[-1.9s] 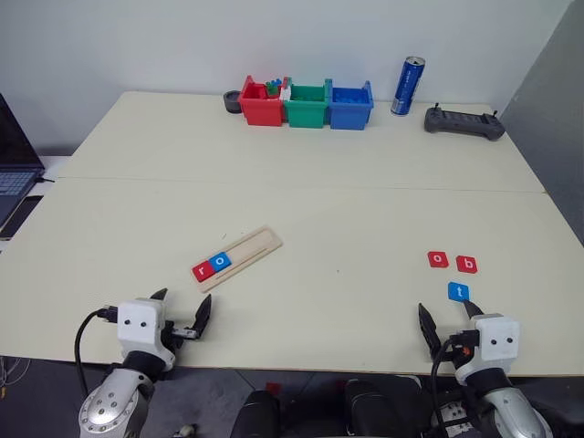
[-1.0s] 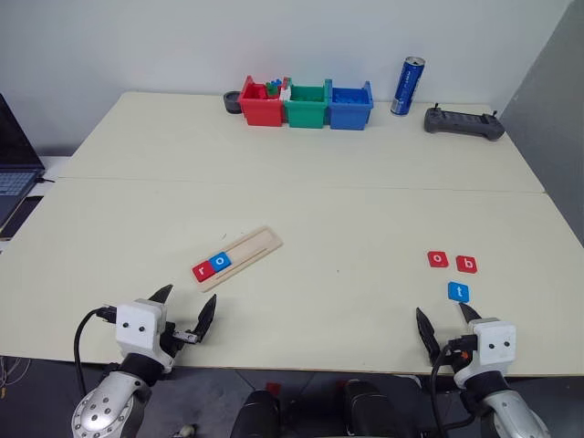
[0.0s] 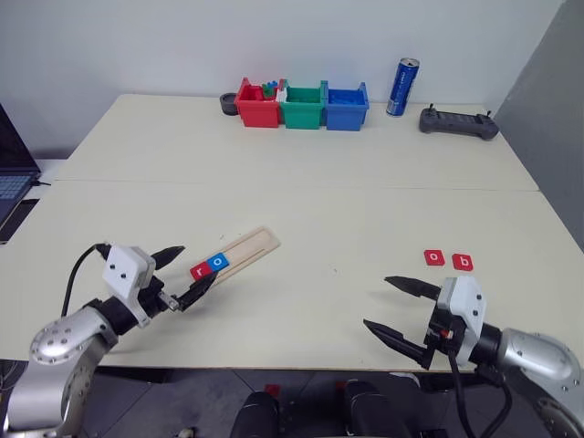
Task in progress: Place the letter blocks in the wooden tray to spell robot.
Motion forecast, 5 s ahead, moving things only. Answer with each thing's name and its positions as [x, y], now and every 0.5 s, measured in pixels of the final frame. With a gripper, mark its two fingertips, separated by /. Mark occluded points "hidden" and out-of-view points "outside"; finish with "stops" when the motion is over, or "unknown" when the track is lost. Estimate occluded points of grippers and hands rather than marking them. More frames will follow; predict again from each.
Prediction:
wooden tray: [235, 260] [235, 260] [243, 261] [252, 261] [277, 267] [302, 280] stops
red letter r block: [201, 272] [201, 272] [210, 271] [218, 270] [242, 270] [267, 275] stops
blue letter o block: [217, 263] [217, 263] [227, 263] [238, 263] [262, 266] [287, 275] stops
left gripper: [184, 247]/[218, 271] [193, 249]/[215, 276] [207, 251]/[225, 279] [222, 253]/[234, 283] [252, 255]/[256, 288] [279, 262]/[275, 295] [287, 264]/[280, 301] [272, 262]/[271, 304] [241, 270]/[246, 315] [239, 274]/[245, 319] [250, 266]/[257, 312]
right gripper: [363, 319]/[384, 278] [343, 324]/[360, 276] [343, 326]/[360, 277] [344, 327]/[360, 278] [358, 334]/[374, 285] [367, 341]/[385, 293] [369, 339]/[386, 291] [388, 307]/[413, 272] [431, 247]/[474, 239] [439, 272]/[482, 264] [443, 277]/[484, 267]

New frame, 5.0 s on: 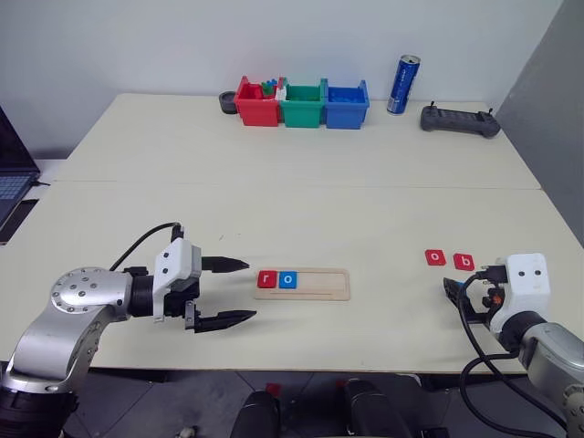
red letter b block: [464, 262] [462, 261] [461, 260] [432, 275] [405, 289] [402, 289] [399, 288] [397, 287] [343, 285] [314, 279] [309, 278]
left gripper: [250, 266]/[257, 312] [260, 266]/[266, 312] [260, 266]/[266, 312] [252, 269]/[257, 316] [245, 272]/[251, 318] [240, 273]/[247, 318] [235, 274]/[243, 318] [232, 274]/[241, 318] [219, 266]/[230, 309] [228, 260]/[239, 303] [233, 256]/[244, 299]
right gripper: [443, 277]/[484, 267] [443, 265]/[480, 255] [450, 260]/[472, 256] [423, 276]/[443, 272] [397, 292]/[416, 287] [392, 298]/[408, 280] [388, 303]/[399, 273] [388, 303]/[393, 273] [339, 295]/[339, 274] [308, 289]/[311, 269] [304, 288]/[306, 266]

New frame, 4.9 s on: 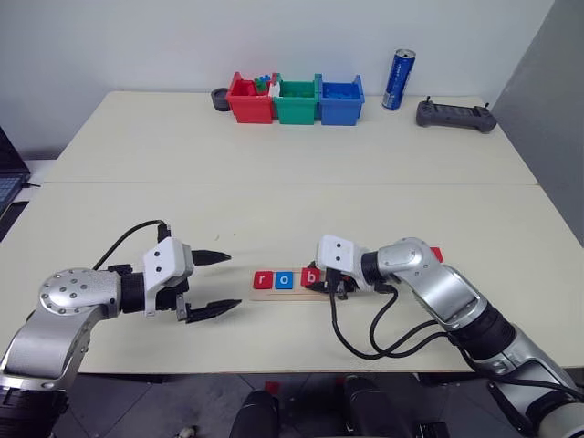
red letter b block: [310, 277] [306, 280] [306, 280] [302, 280] [297, 280] [295, 279] stops
red letter o block: [433, 255] [433, 255] hidden [431, 254] [431, 254] [431, 254] [422, 257] [408, 268] [395, 279] [389, 284] [388, 284]
left gripper: [232, 257]/[243, 300] [239, 253]/[251, 296] [232, 255]/[245, 298] [221, 266]/[231, 309] [216, 271]/[225, 314] [224, 265]/[234, 308] [235, 258]/[244, 303] [240, 255]/[249, 300] [246, 252]/[254, 298] stops
right gripper: [305, 287]/[308, 266] [300, 295]/[302, 262] [311, 292]/[315, 261] [309, 284]/[311, 273] [307, 279]/[309, 275] [373, 257]/[391, 251] [419, 259]/[443, 247] [403, 270]/[425, 261] [386, 281]/[407, 275] [375, 272]/[405, 262] [376, 286]/[394, 257]

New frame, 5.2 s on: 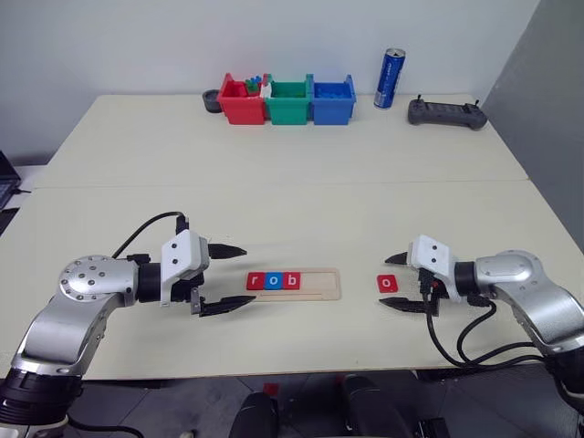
red letter o block: [387, 284] [369, 284] [326, 278] [318, 277] [313, 280] [312, 280] [309, 280] [303, 281] stops
left gripper: [247, 253]/[256, 297] [245, 257]/[254, 301] [242, 258]/[250, 302] [236, 263]/[245, 307] [234, 266]/[242, 309] [247, 252]/[257, 296] [245, 250]/[255, 295] [228, 269]/[236, 314] [228, 271]/[235, 316] [236, 268]/[241, 314] [242, 263]/[247, 309]
right gripper: [379, 300]/[384, 261] [363, 296]/[367, 269] [320, 288]/[323, 267] [313, 287]/[316, 266] [308, 290]/[310, 268] [313, 289]/[315, 264] [321, 278]/[322, 274] [311, 285]/[312, 281] [339, 283]/[349, 277] [399, 286]/[429, 278] [426, 287]/[451, 281]

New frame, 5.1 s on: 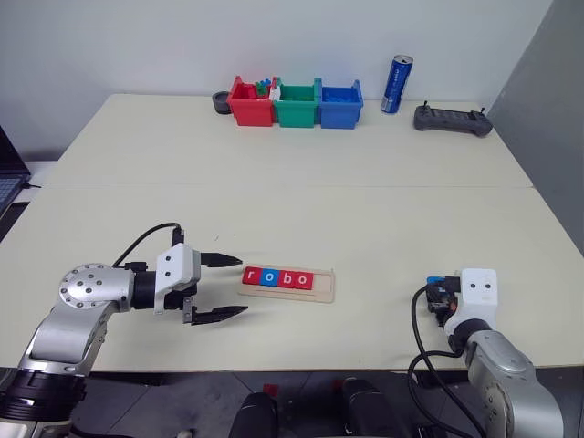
blue letter t block: [437, 285] [406, 282] [373, 279] [374, 279] [369, 281] [350, 282] [327, 281] [323, 283] stops
left gripper: [243, 262]/[248, 308] [250, 260]/[257, 305] [259, 252]/[267, 298] [254, 250]/[264, 296] [240, 260]/[248, 306] [226, 273]/[233, 318] [217, 281]/[223, 326] [220, 281]/[225, 326] [227, 276]/[233, 320] [229, 268]/[237, 312] [234, 261]/[241, 306]
right gripper: [427, 287]/[447, 282] [391, 283]/[417, 276] [355, 281]/[388, 265] [362, 294]/[376, 262] [360, 297]/[362, 269] [342, 291]/[345, 271] [319, 290]/[324, 270] [312, 291]/[318, 267] [309, 291]/[316, 258] [320, 296]/[324, 281] [323, 294]/[325, 290]

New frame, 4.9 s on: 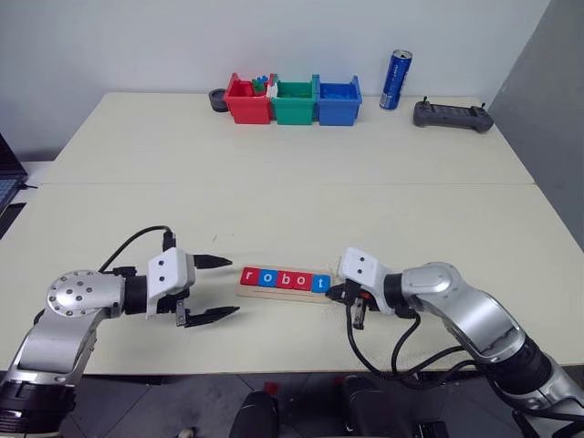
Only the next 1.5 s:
left gripper: [233, 263]/[240, 308] [232, 256]/[241, 300] [225, 250]/[238, 293] [224, 244]/[238, 287]
right gripper: [325, 295]/[327, 291] [322, 294]/[325, 281] [332, 295]/[338, 261] [343, 289]/[351, 245]

